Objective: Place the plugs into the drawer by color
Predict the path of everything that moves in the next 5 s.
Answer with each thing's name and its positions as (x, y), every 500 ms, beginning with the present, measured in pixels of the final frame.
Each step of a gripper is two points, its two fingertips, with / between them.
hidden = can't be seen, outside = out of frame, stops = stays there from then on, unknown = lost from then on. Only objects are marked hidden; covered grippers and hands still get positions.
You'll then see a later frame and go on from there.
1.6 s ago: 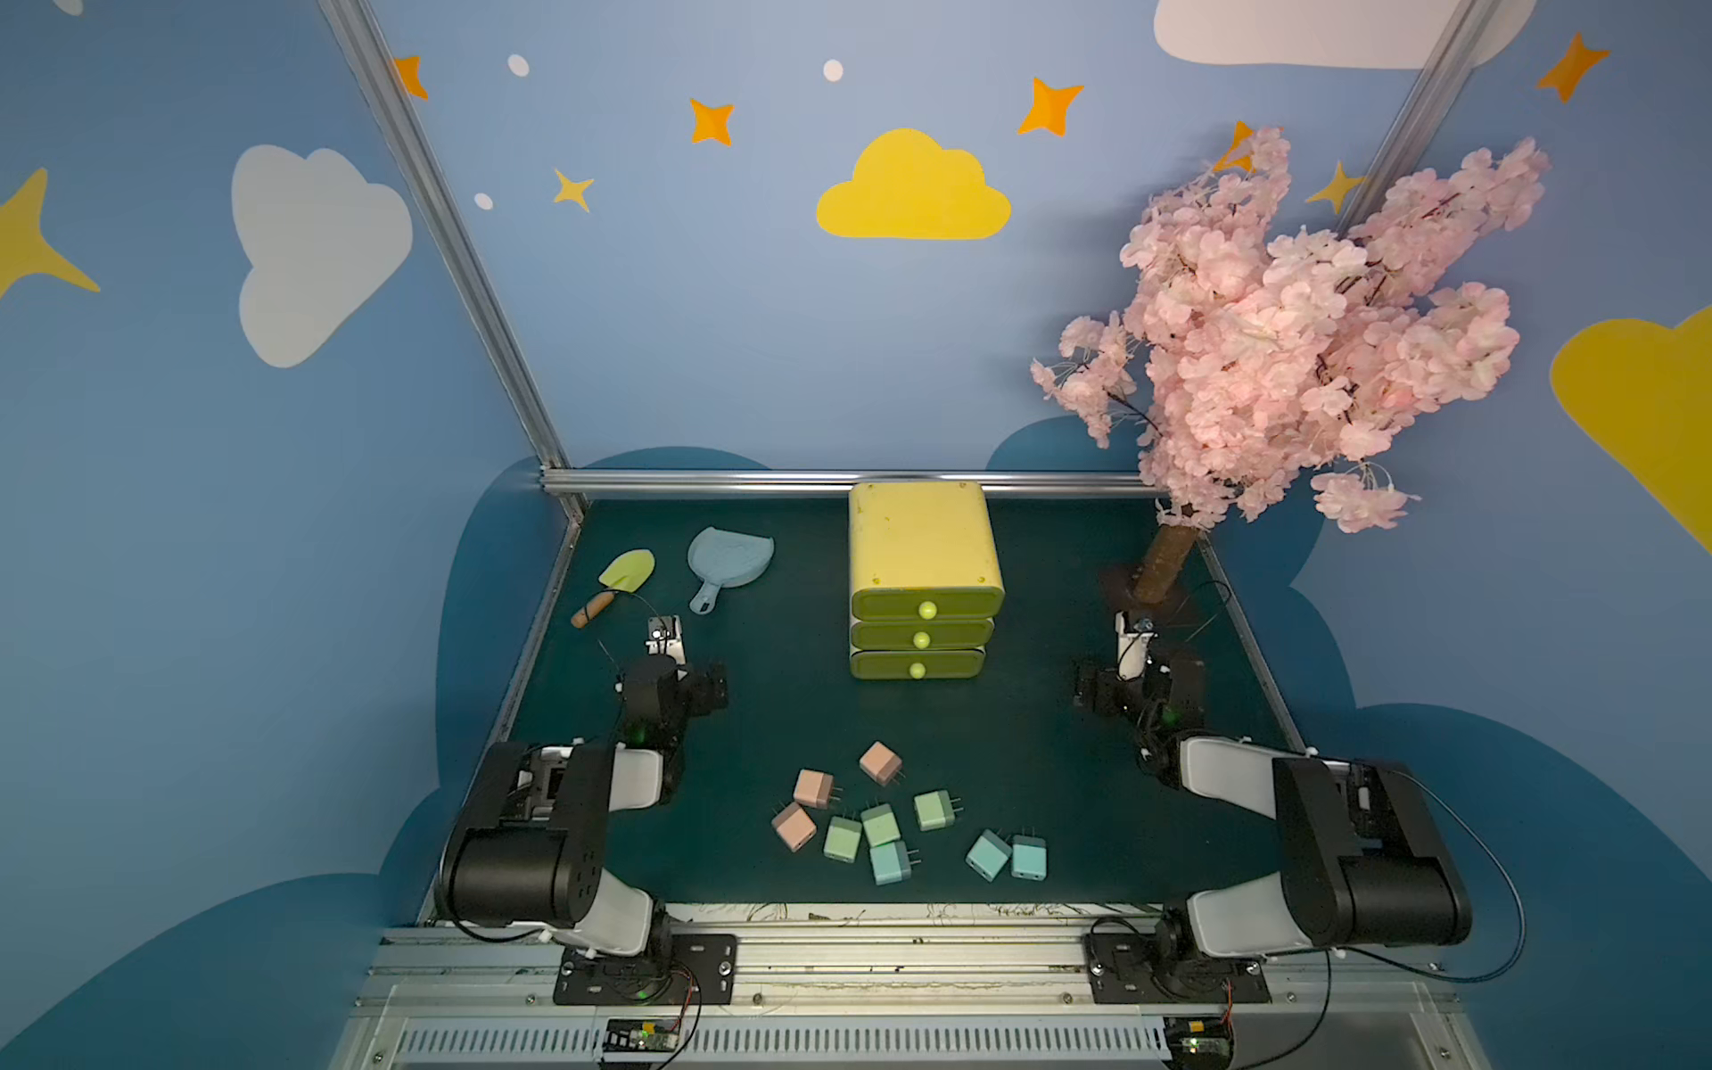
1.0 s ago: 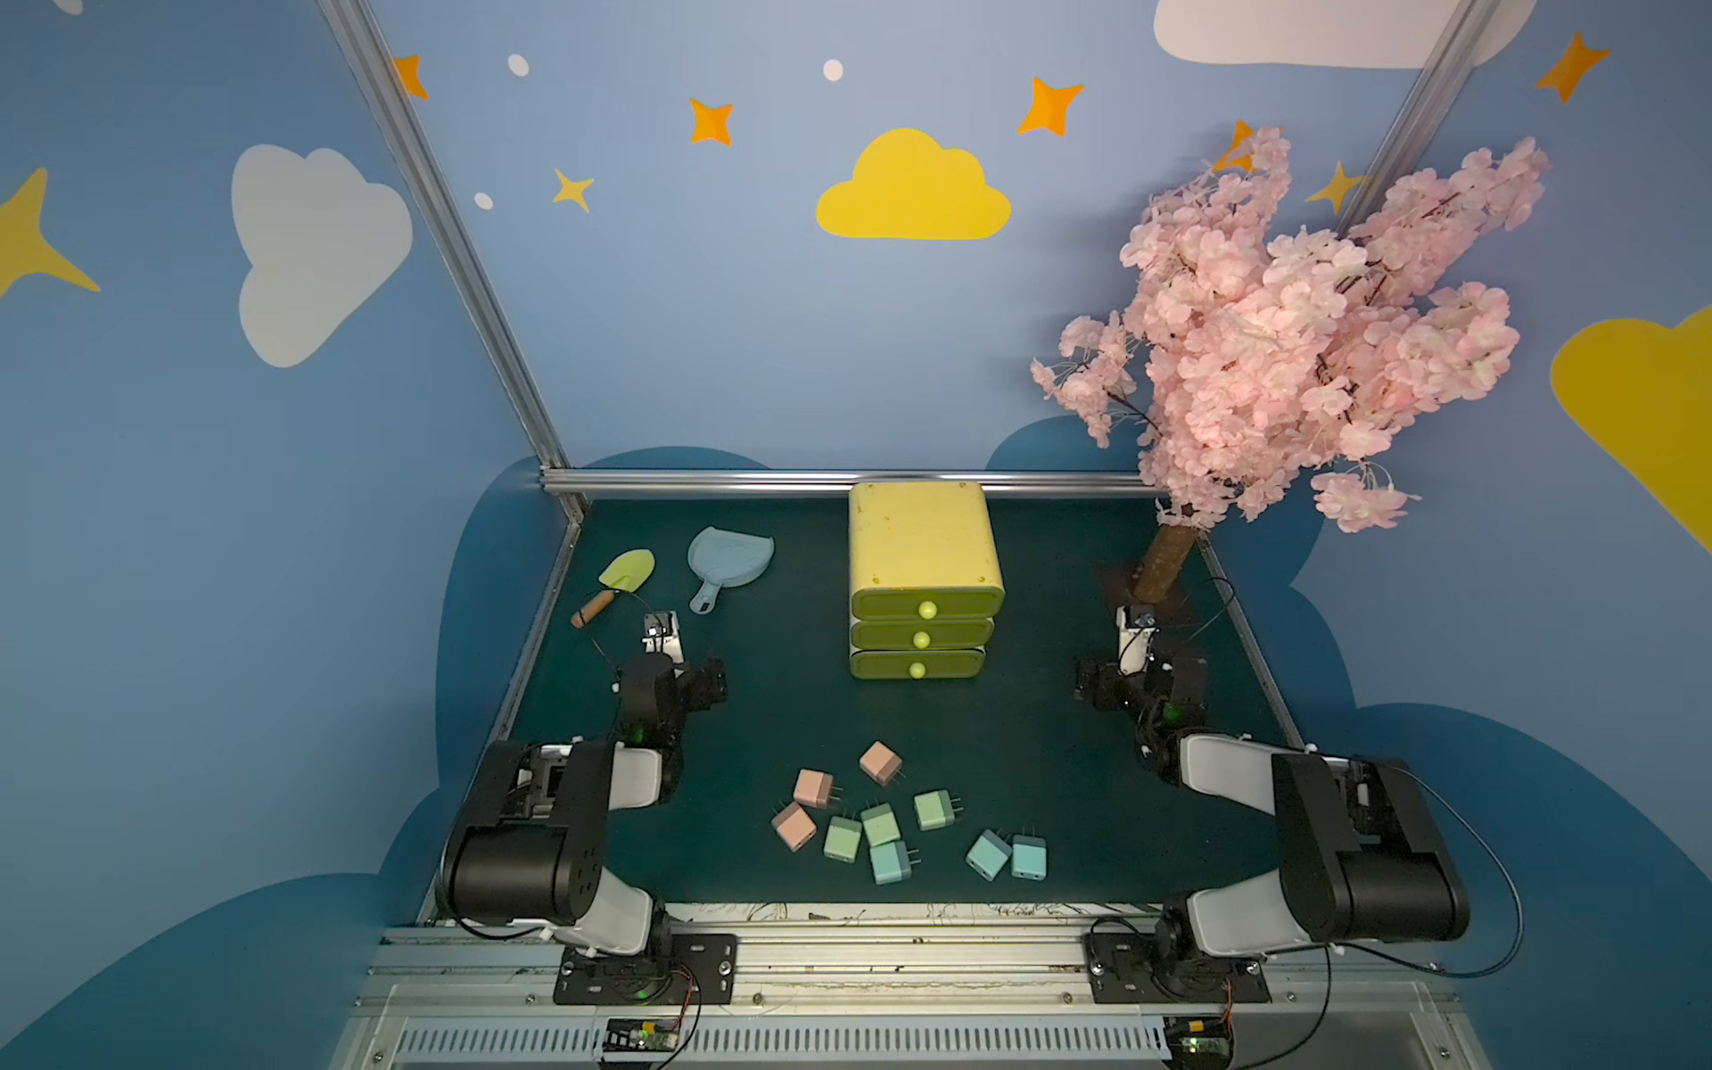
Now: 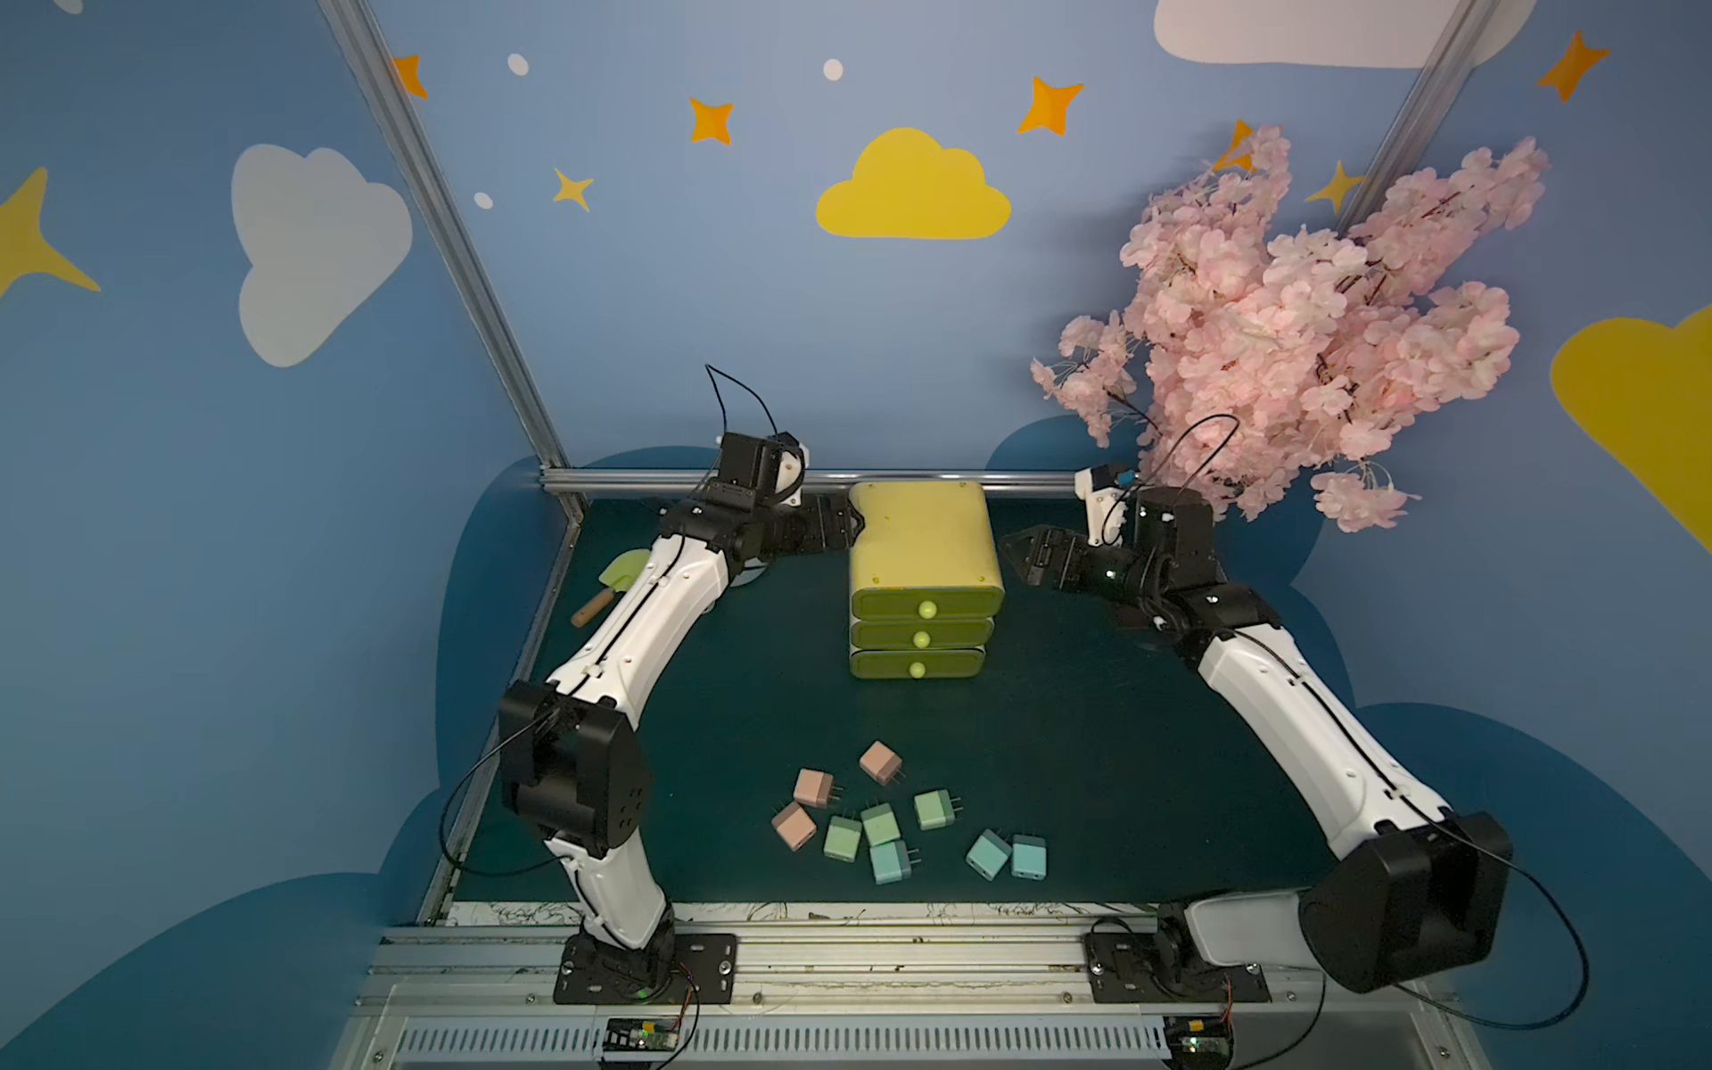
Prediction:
yellow-green drawer cabinet: (923, 578) (904, 573) (887, 570) (880, 570) (874, 569) stops
green drawer with knob: (926, 559) (908, 555) (892, 551) (885, 551) (880, 551) stops
green drawer with knob: (920, 591) (904, 587) (889, 583) (883, 583) (877, 583) stops
left gripper: (861, 514)/(861, 532) (872, 543)/(873, 562) (876, 564)/(879, 582) (854, 546)/(862, 563) (837, 532)/(848, 548) stops
right gripper: (1009, 554)/(1009, 538) (952, 539)/(951, 526) (908, 533)/(905, 521) (915, 561)/(912, 547) (920, 584)/(917, 568) (919, 588)/(916, 572) (918, 592)/(915, 576) (922, 593)/(919, 577) (932, 593)/(930, 574) stops

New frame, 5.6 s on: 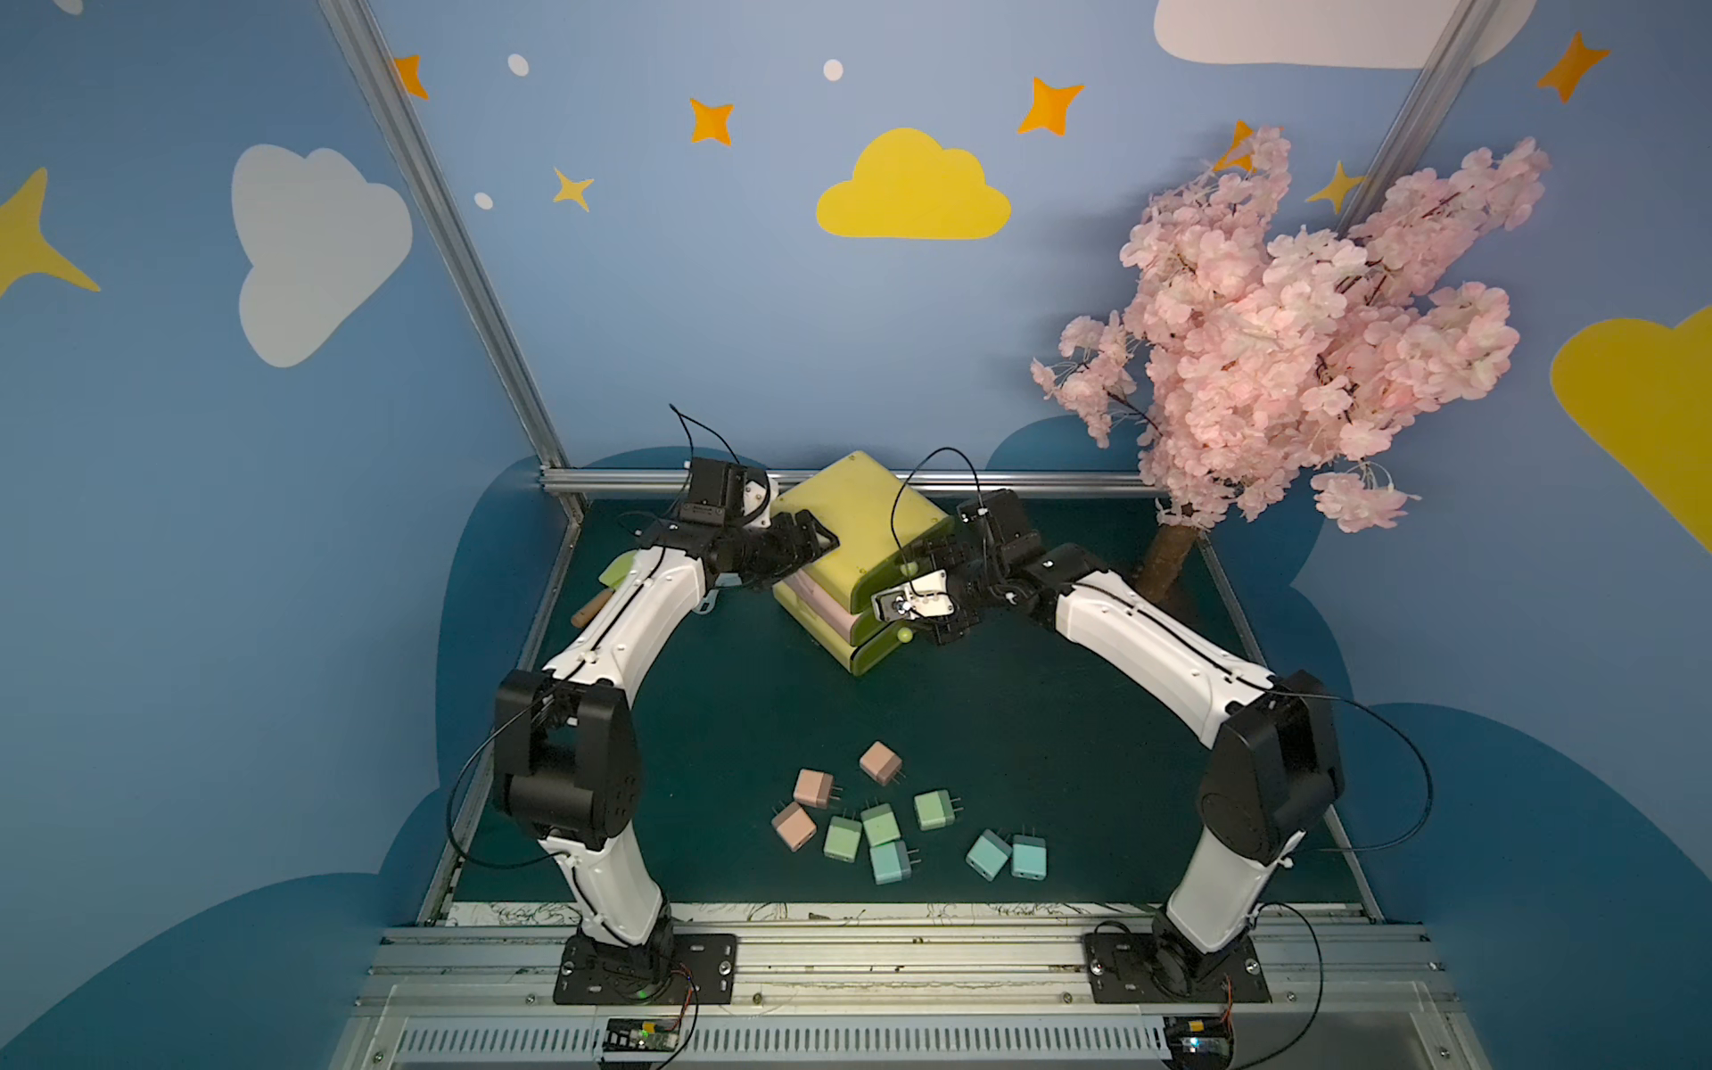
green drawer with knob: (867, 540) (869, 540) (871, 542) (877, 547) (897, 565) stops
pink plug: (880, 762) (880, 762) (880, 762) (880, 762) (880, 762) (880, 762) (880, 762) (880, 762) (880, 762) (879, 759) (908, 676)
right gripper: (904, 583)/(907, 562) (904, 572)/(904, 548) (907, 574)/(909, 552) (917, 584)/(921, 564) (942, 610)/(947, 591) (943, 664)/(943, 644) (939, 725)/(931, 704) (912, 789)/(893, 765) (887, 784)/(868, 763) (884, 777)/(868, 762) (913, 698)/(896, 683)

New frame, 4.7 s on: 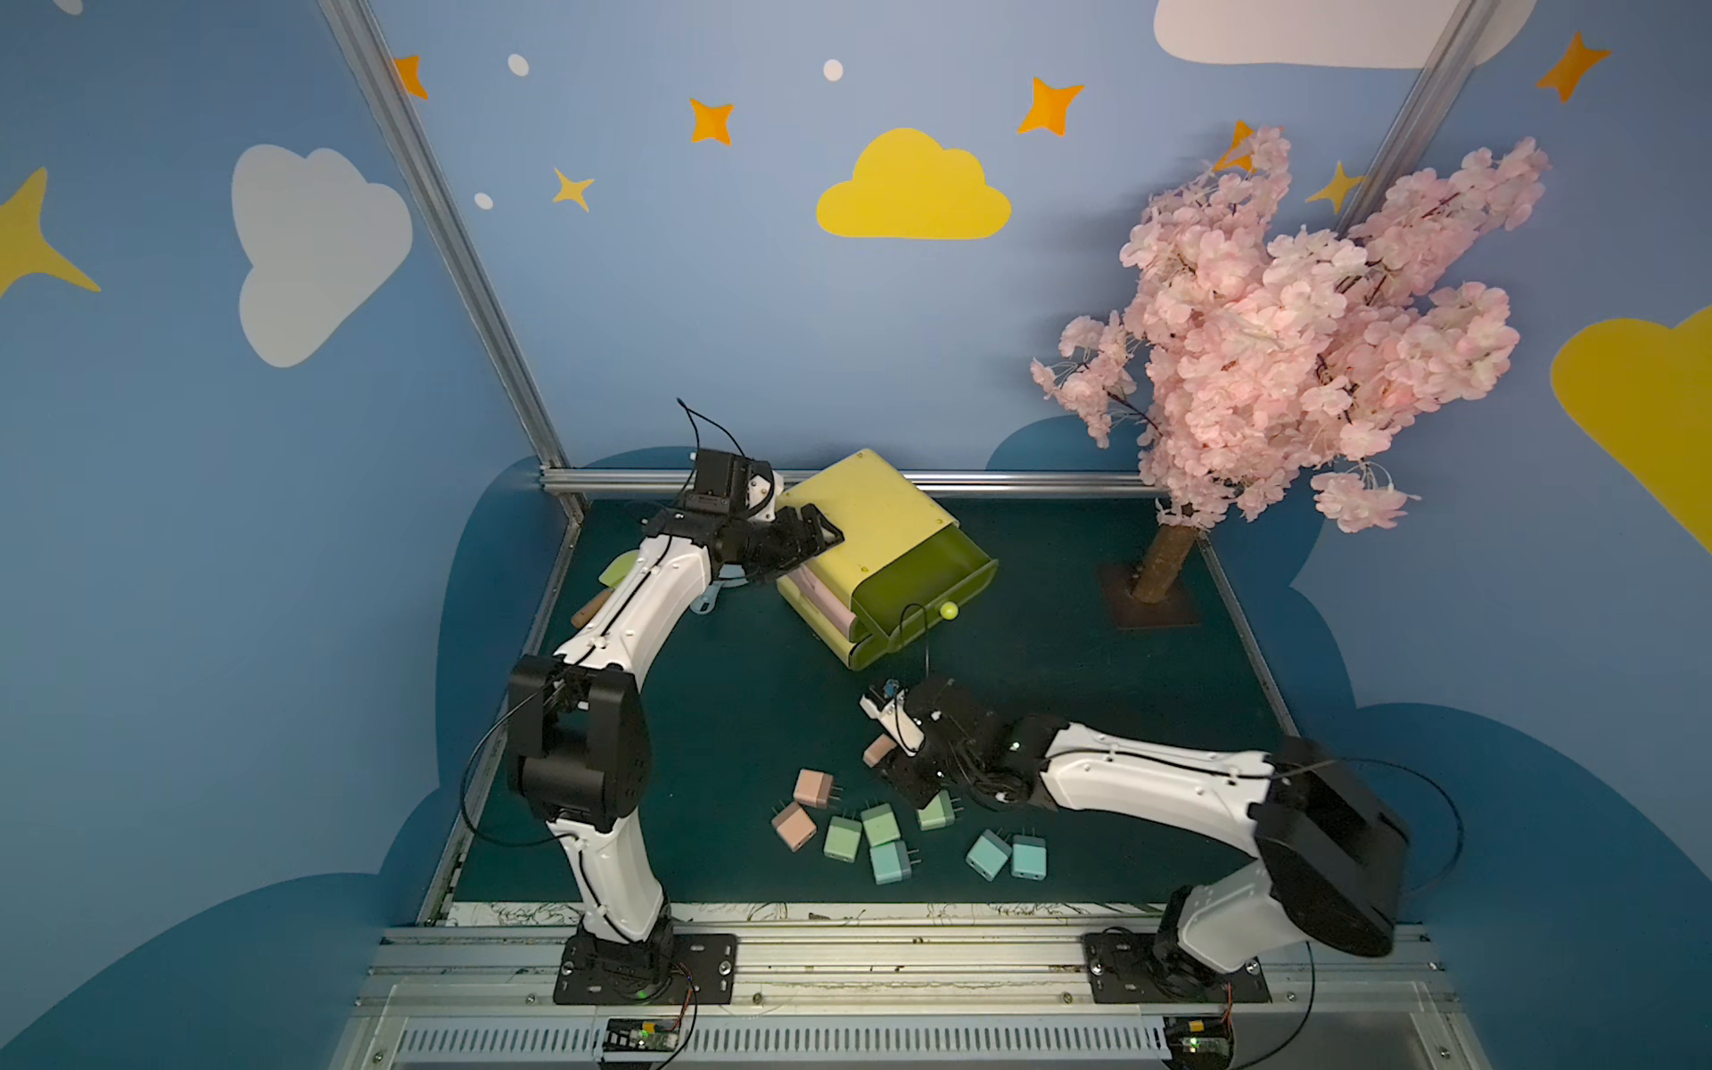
pink plug: (883, 754) (930, 608) (896, 581) (894, 592) (887, 596) (892, 610) stops
pink plug: (813, 789) (813, 789) (813, 789) (813, 789) (813, 789) (813, 789) (813, 789) (813, 789) (809, 789) (822, 759) (933, 580)
right gripper: (888, 773)/(872, 760) (935, 631)/(917, 616) (901, 597)/(885, 581) (894, 606)/(881, 588) (887, 607)/(871, 588) (888, 600)/(869, 577) (866, 765)/(843, 740) (833, 793)/(820, 763) (814, 806)/(808, 776) (825, 777)/(819, 750) (940, 606)/(926, 586)

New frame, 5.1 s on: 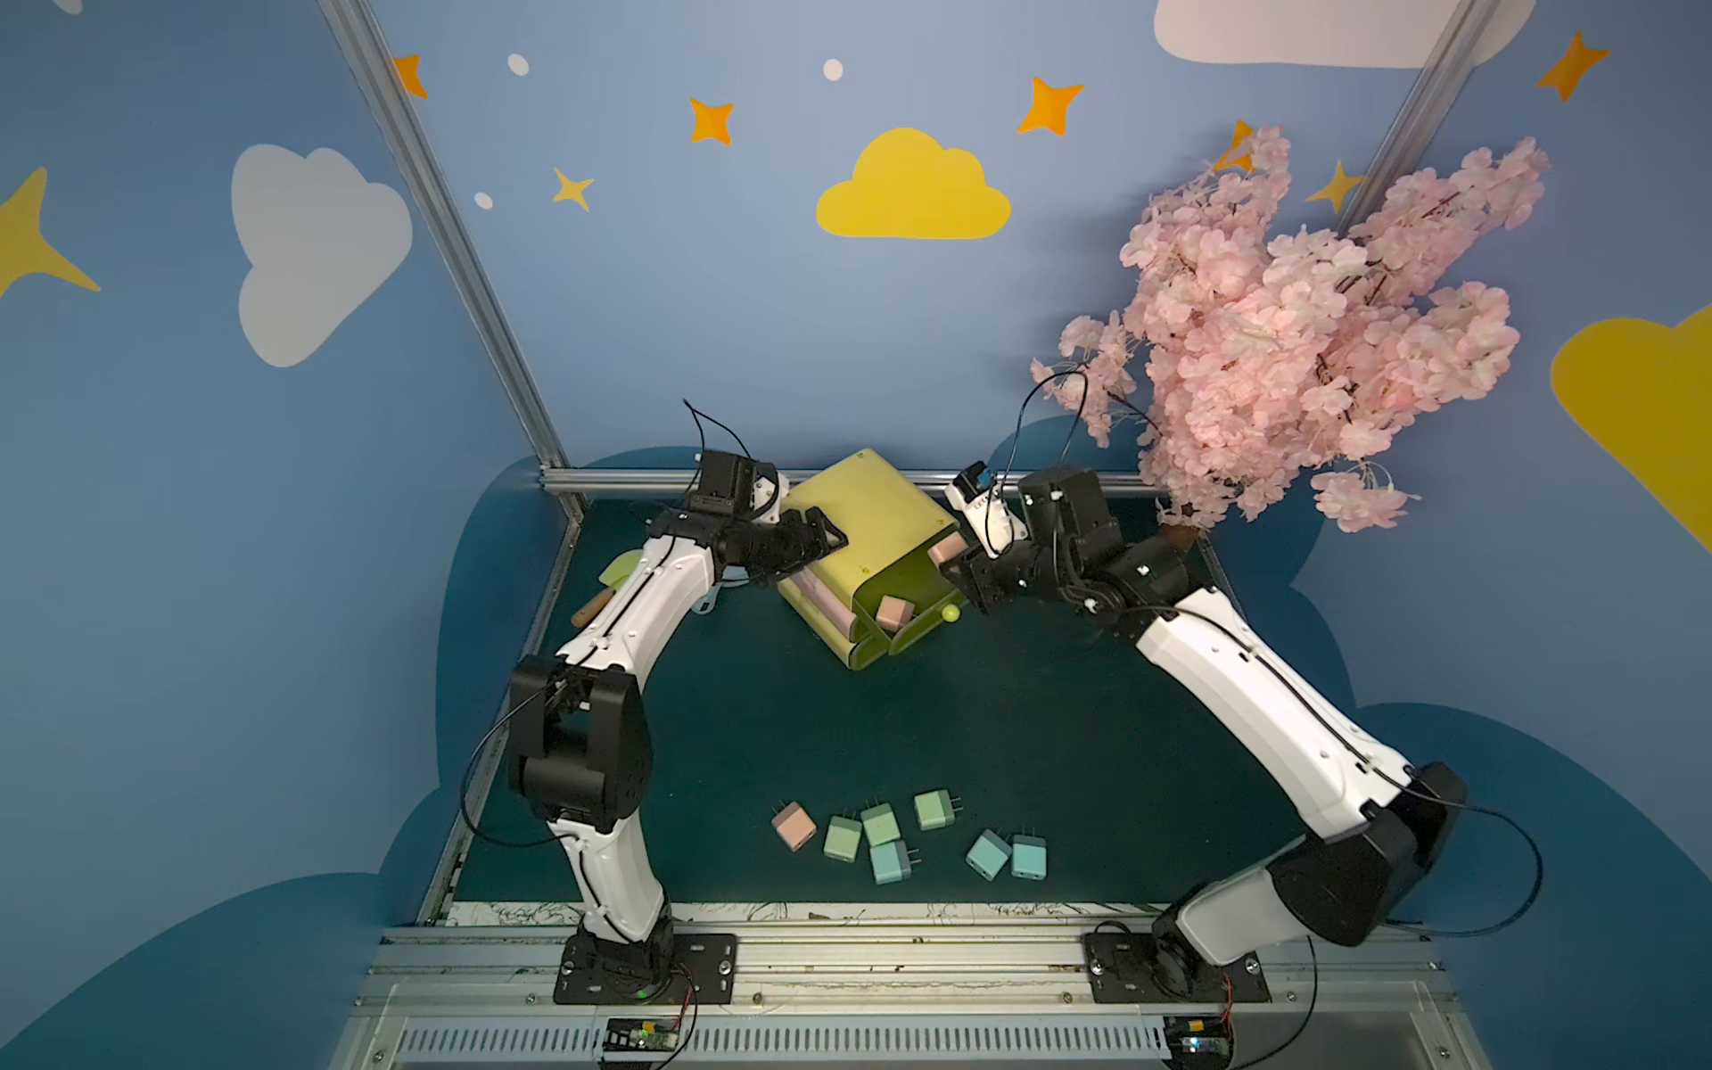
pink plug: (950, 554) (924, 557) (920, 571) (919, 578) stops
pink plug: (795, 827) (795, 827) (795, 827) (795, 827) (795, 827) (795, 827) (795, 827) (792, 822) (811, 770) (931, 590) (957, 539)
right gripper: (958, 580)/(942, 562) (930, 575)/(914, 556) (925, 586)/(908, 565) (923, 587)/(904, 565) (913, 620)/(891, 596) (854, 785)/(828, 763) (807, 831)/(780, 805) (797, 836)/(773, 813) (816, 783)/(795, 764) (937, 606)/(917, 587) (962, 554)/(944, 534)

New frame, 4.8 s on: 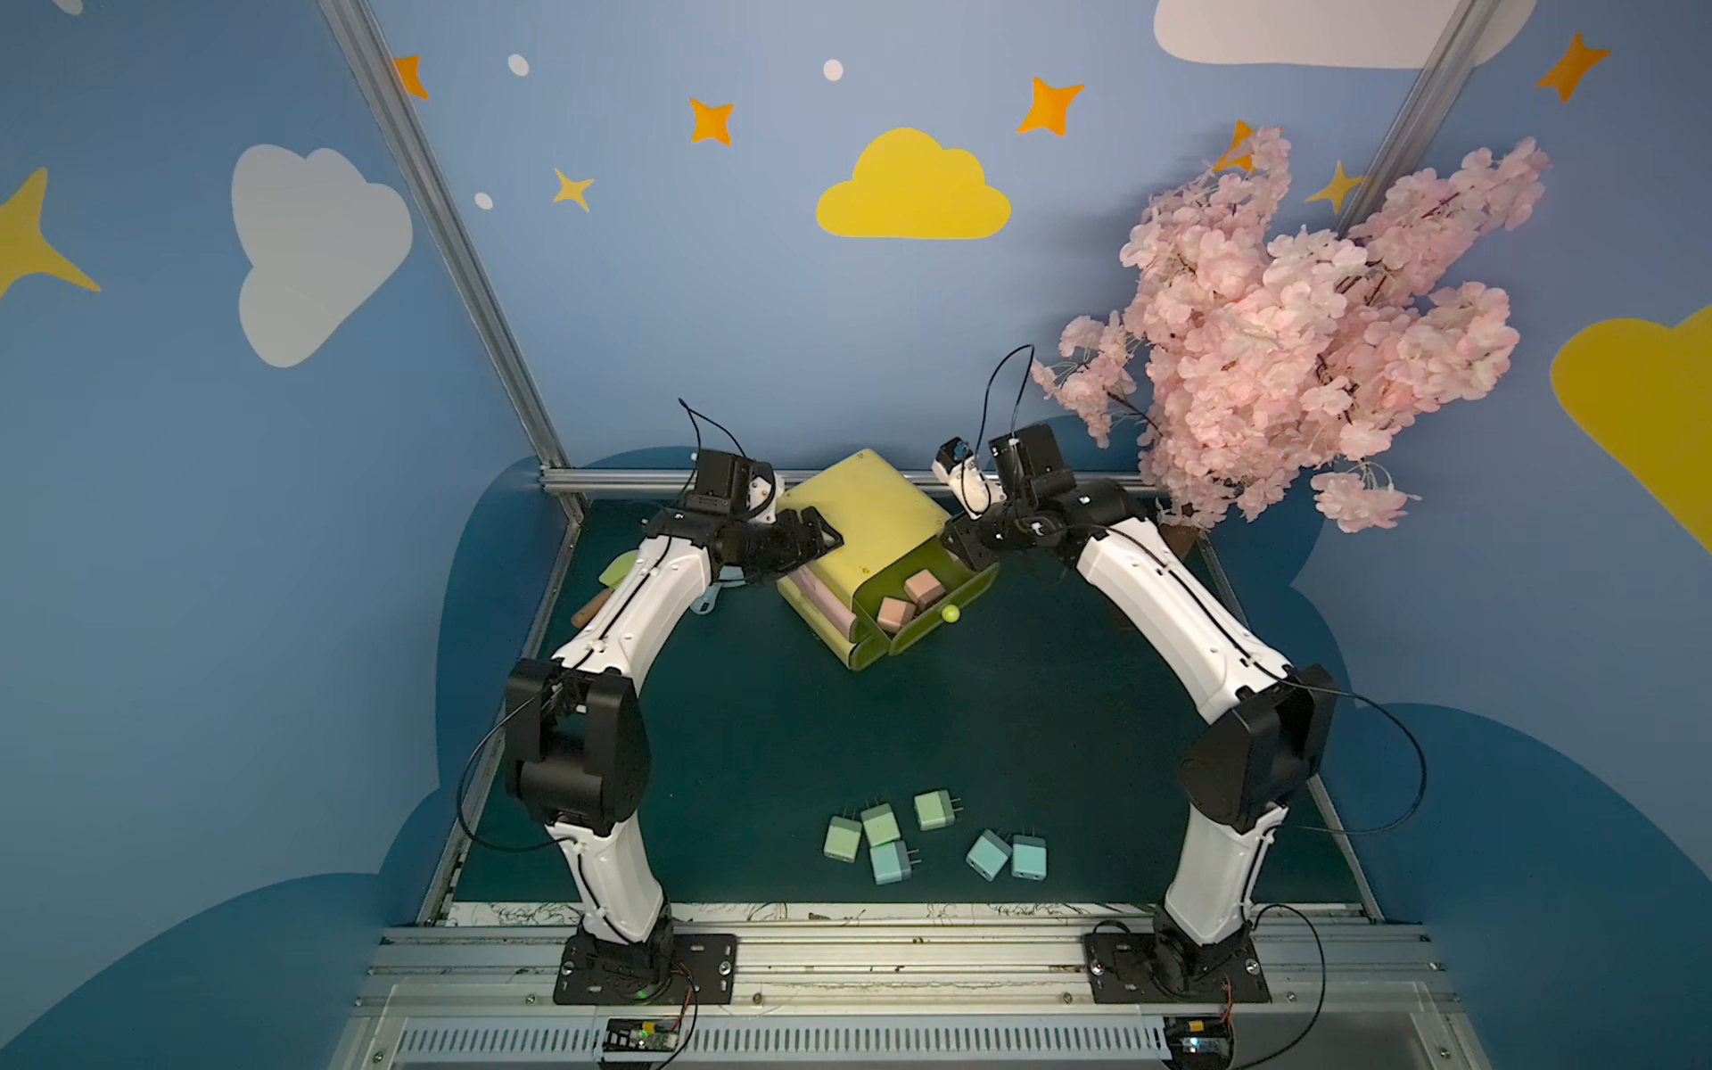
green drawer with knob: (907, 570) (907, 570) (909, 568) (909, 567) (909, 567) (909, 567) (909, 567) (903, 564) (881, 549) (866, 537) (864, 535)
pink plug: (958, 538) (956, 542) (955, 539) (951, 545) (945, 558) (942, 568) (942, 571) (938, 569) hidden hidden hidden
right gripper: (963, 554)/(944, 532) (961, 556)/(942, 536) (960, 553)/(942, 534) (957, 558)/(938, 539) (952, 570)/(933, 551) (951, 572)/(929, 550) (973, 636)/(954, 612) (968, 654)/(952, 633) (934, 622)/(918, 603) (910, 606)/(896, 587) (915, 630)/(907, 612)

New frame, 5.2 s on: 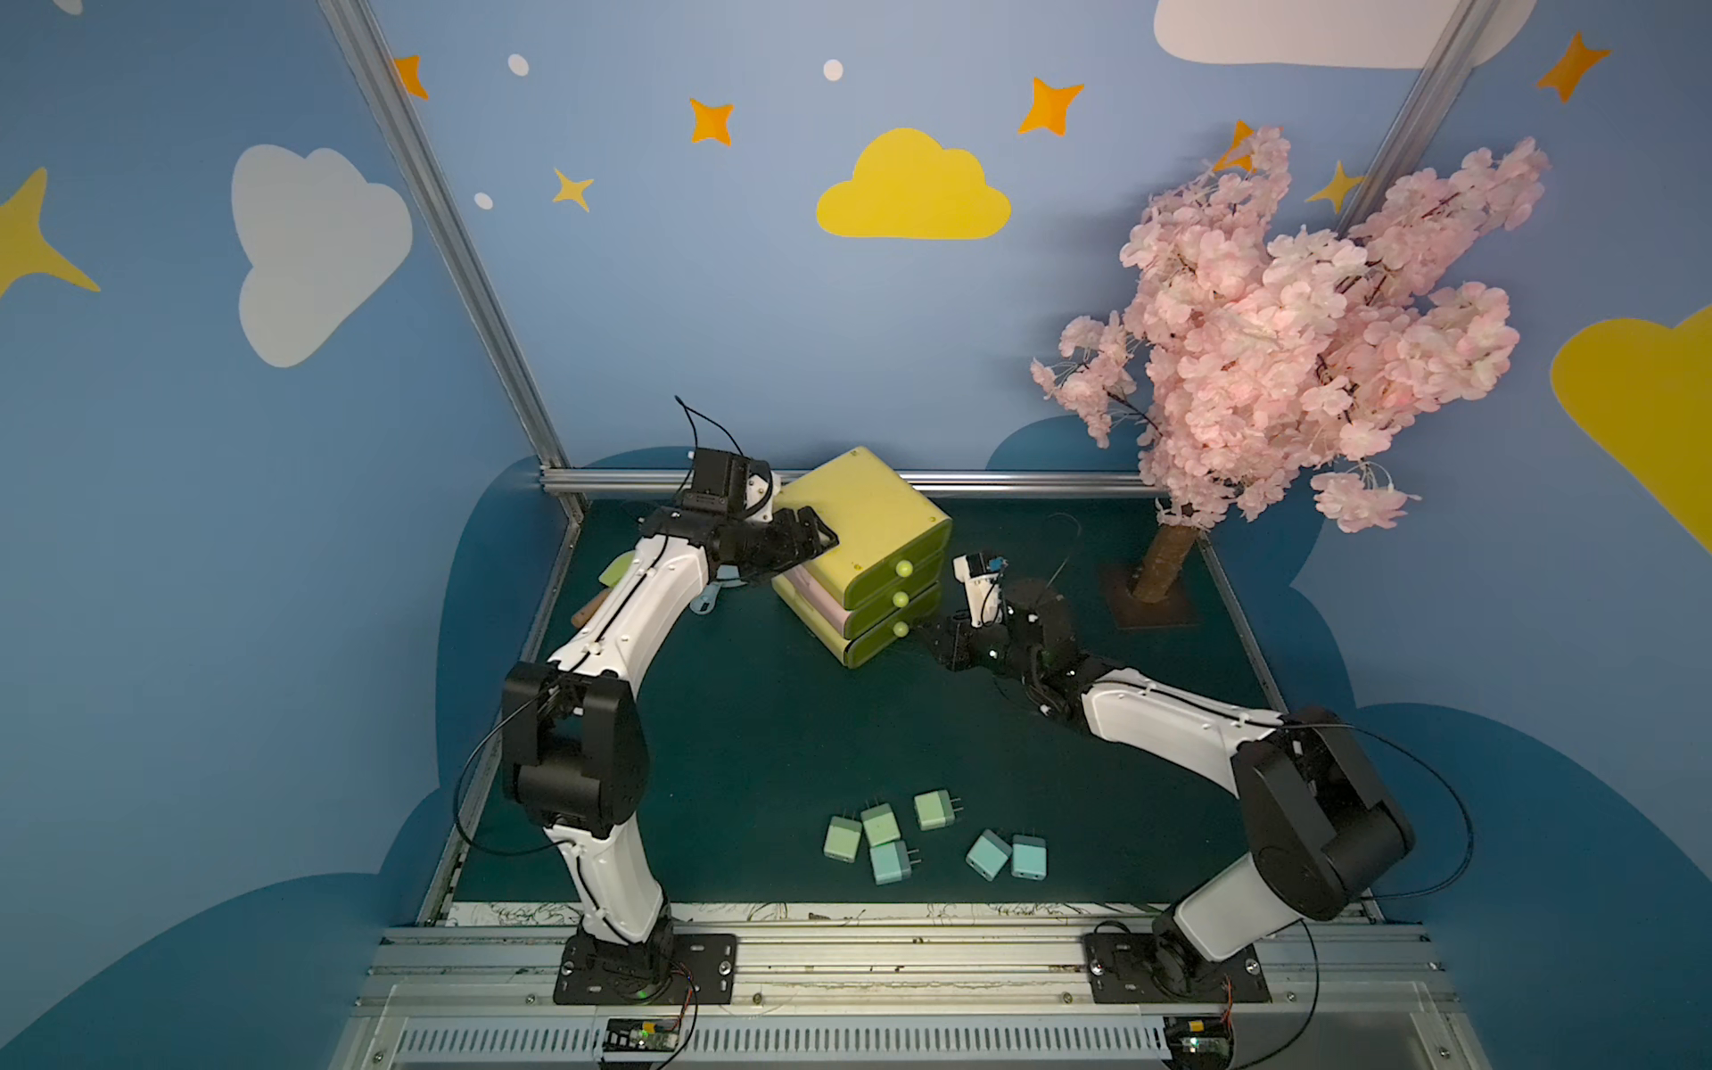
green drawer with knob: (864, 567) (864, 567) (864, 567) (864, 567) (866, 571) (875, 585) (890, 607) (900, 621) stops
right gripper: (920, 645)/(915, 626) (934, 634)/(931, 615) (906, 620)/(912, 601) (896, 607)/(907, 589) (900, 609)/(909, 592) (910, 628)/(917, 612) (923, 657)/(929, 641) (930, 677)/(936, 661) (931, 697)/(943, 678) (969, 789)/(961, 766) (976, 848)/(960, 821)

